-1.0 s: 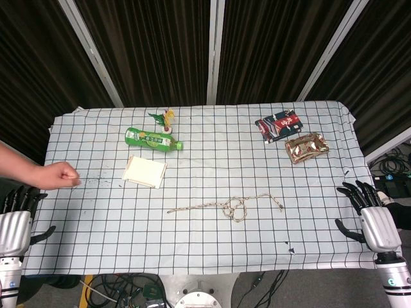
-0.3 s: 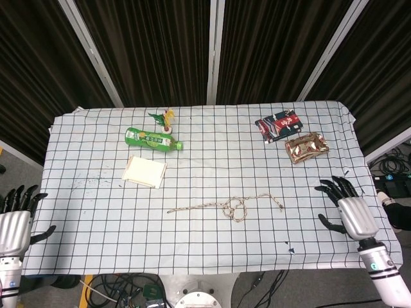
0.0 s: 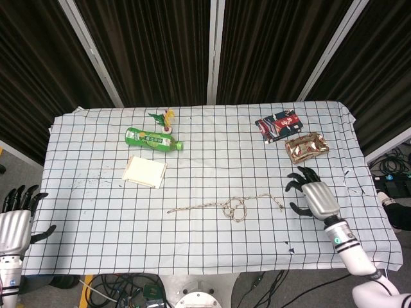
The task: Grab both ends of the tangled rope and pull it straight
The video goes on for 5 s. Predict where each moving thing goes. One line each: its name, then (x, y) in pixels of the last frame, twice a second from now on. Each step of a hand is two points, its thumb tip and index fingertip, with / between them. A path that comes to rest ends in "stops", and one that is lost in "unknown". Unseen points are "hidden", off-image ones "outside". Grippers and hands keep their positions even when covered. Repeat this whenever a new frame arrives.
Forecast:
left robot hand: (56, 226)/(48, 194) (55, 225)/(47, 193) (54, 226)/(46, 194) (54, 225)/(47, 194) (72, 221)/(67, 191) (135, 210)/(141, 189) (166, 212)/(168, 203) (179, 214)/(180, 208) (180, 210)/(180, 205) stops
right robot hand: (290, 203)/(286, 191) (263, 198)/(260, 190) (259, 198)/(256, 194) (258, 198)/(256, 195) (259, 196)/(257, 194) (258, 194)/(256, 192) stops

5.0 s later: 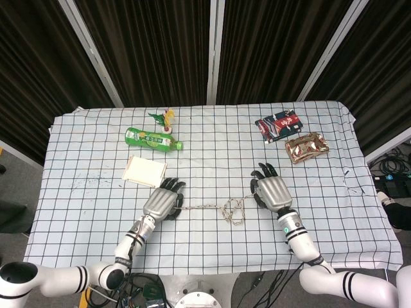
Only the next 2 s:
beige braided rope: (226, 208) (213, 196) (205, 192) (203, 196) (203, 198)
left robot hand: (180, 210)/(180, 207) (142, 197)/(142, 193) (119, 194)/(118, 191) (116, 198)/(115, 195) (118, 201)/(119, 186)
right robot hand: (255, 194)/(253, 193) (280, 191)/(278, 189) (293, 191)/(291, 189) (292, 194)/(290, 192) (289, 199)/(284, 186)

